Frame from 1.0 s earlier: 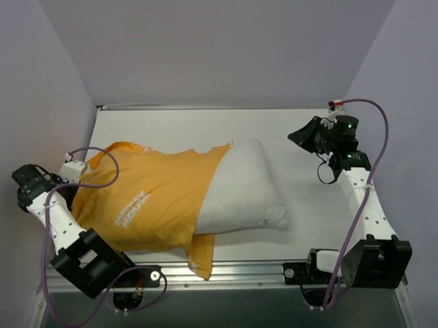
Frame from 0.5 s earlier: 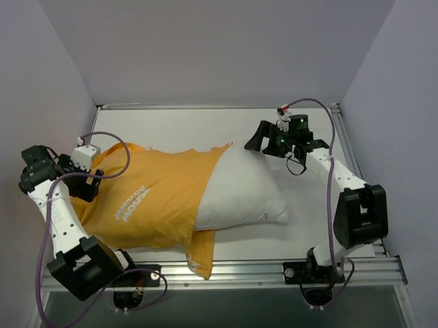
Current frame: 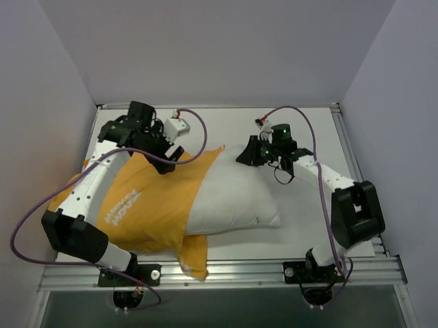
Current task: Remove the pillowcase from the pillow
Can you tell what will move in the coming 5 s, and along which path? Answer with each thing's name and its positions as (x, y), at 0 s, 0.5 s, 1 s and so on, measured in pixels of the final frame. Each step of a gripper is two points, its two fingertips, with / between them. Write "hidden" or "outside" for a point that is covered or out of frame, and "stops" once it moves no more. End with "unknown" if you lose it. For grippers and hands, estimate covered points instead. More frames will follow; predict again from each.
white pillow: (182, 197) (175, 209) (176, 210) (177, 210) (177, 207) (177, 206) (208, 190) (219, 184) (226, 181) stops
orange pillowcase: (137, 204) (128, 211) (127, 213) (126, 214) (126, 211) (122, 210) (150, 196) (155, 194) (163, 186) (166, 184) (168, 183)
robot's left gripper: (160, 153)/(174, 170) (192, 163)/(198, 173) (199, 165)/(204, 176) (204, 178)/(209, 196) (194, 168)/(201, 183) (183, 168)/(187, 173) (173, 153)/(173, 153) (141, 150)/(141, 150) (128, 129)/(146, 138) (105, 180)/(124, 187) (105, 181)/(118, 184)
robot's right gripper: (236, 162)/(236, 162) (232, 173)/(232, 172) (235, 175)/(236, 174) (236, 173)/(237, 173) (238, 172)/(238, 171) (238, 172)/(239, 171) (272, 159)/(274, 159) (293, 147)/(294, 147) (297, 144)/(298, 145) stops

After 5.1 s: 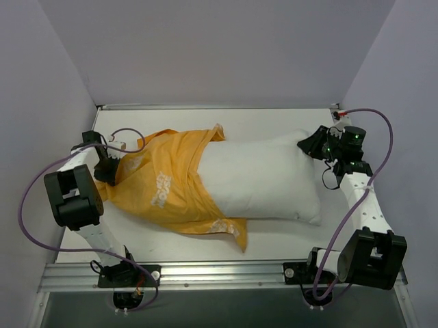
white pillow: (229, 179) (245, 176) (261, 171) (273, 170) (277, 174) (272, 175) (269, 177) (268, 177) (268, 177) (268, 177) (257, 174)
orange pillowcase: (168, 183) (167, 177) (156, 165) (124, 157) (115, 168) (125, 176) stops
robot's left gripper: (112, 184)/(114, 185) (92, 173)/(92, 173) (52, 143)/(52, 143) (1, 103)/(1, 103) (46, 93)/(46, 93) (123, 145)/(123, 145) (119, 180)/(139, 187) (114, 169)/(135, 176) (86, 183)/(112, 184) (83, 198)/(109, 199) (85, 202)/(112, 203)
robot's right gripper: (299, 143)/(300, 143) (320, 146)/(321, 146) (331, 138)/(332, 139) (348, 134)/(349, 134) (350, 140)/(351, 141) (345, 148)/(346, 149) (344, 153)/(345, 155) (343, 145)/(358, 164) (340, 149)/(358, 167) (335, 154)/(354, 171) (325, 152)/(345, 167)

